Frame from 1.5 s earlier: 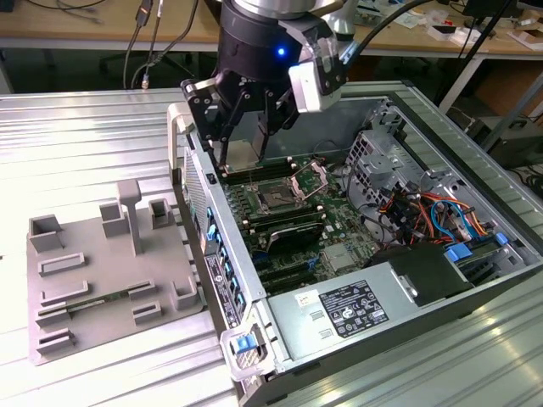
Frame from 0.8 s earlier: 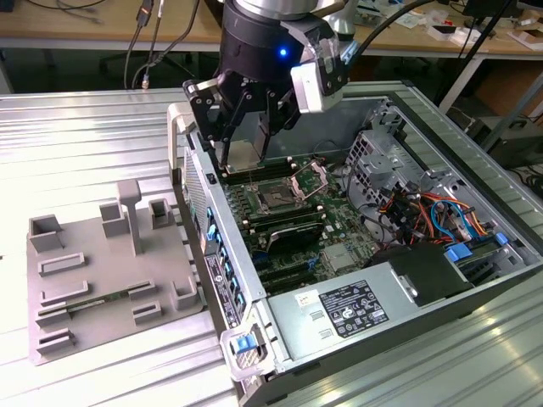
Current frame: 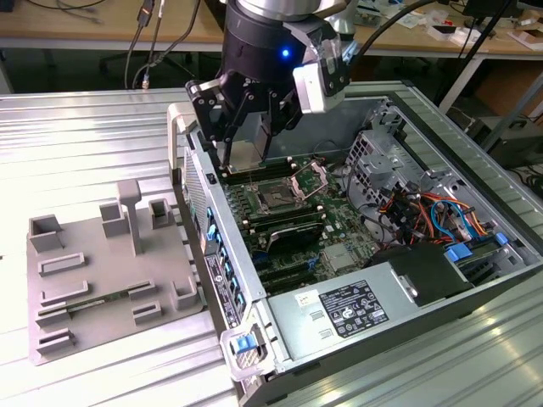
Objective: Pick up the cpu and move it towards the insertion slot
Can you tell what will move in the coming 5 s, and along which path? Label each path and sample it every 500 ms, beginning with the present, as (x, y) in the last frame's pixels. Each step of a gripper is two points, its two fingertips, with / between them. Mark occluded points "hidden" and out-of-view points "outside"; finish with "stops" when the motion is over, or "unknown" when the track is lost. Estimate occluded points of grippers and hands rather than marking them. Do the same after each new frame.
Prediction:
square silver CPU: (244, 156) (246, 156) (248, 156) (250, 156) (252, 156) (254, 156) (256, 156) (258, 156) (260, 156) (263, 156) (266, 156)
gripper: (258, 153)/(226, 159) (260, 153)/(228, 159) (262, 153)/(230, 159) (264, 153)/(232, 159) (265, 153)/(234, 159) (267, 153)/(235, 159) (269, 153)/(237, 159) (271, 153)/(240, 159) (273, 153)/(242, 159) (275, 153)/(244, 158) (278, 153)/(247, 158)

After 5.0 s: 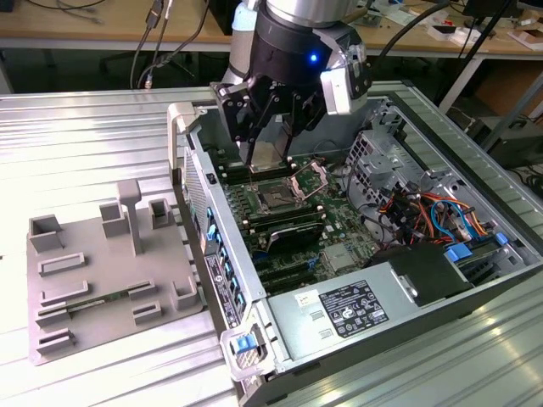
square silver CPU: (266, 156) (269, 156) (274, 156) (281, 155) (287, 154) (288, 154) (290, 154) (292, 154) (294, 154) (297, 154) (299, 154)
gripper: (278, 153)/(247, 158) (280, 153)/(250, 158) (283, 153)/(253, 158) (296, 152)/(267, 157) (298, 152)/(269, 157) (299, 152)/(270, 157) (300, 152)/(272, 157) (303, 152)/(275, 157) (305, 152)/(277, 157) (308, 152)/(280, 157) (310, 152)/(282, 157)

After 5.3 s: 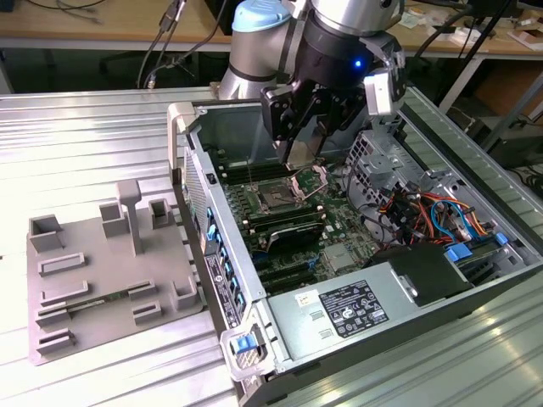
square silver CPU: (300, 153) (302, 153) (305, 153) (307, 153) (309, 152) (311, 151) (314, 150) (316, 149) (318, 148) stops
gripper: (311, 152)/(283, 157) (313, 151)/(285, 156) (315, 151)/(288, 156) (317, 150)/(291, 155) (319, 150)/(293, 154) (322, 149)/(295, 153) (324, 148)/(298, 152) (325, 147)/(300, 151) (328, 145)/(302, 150) stops

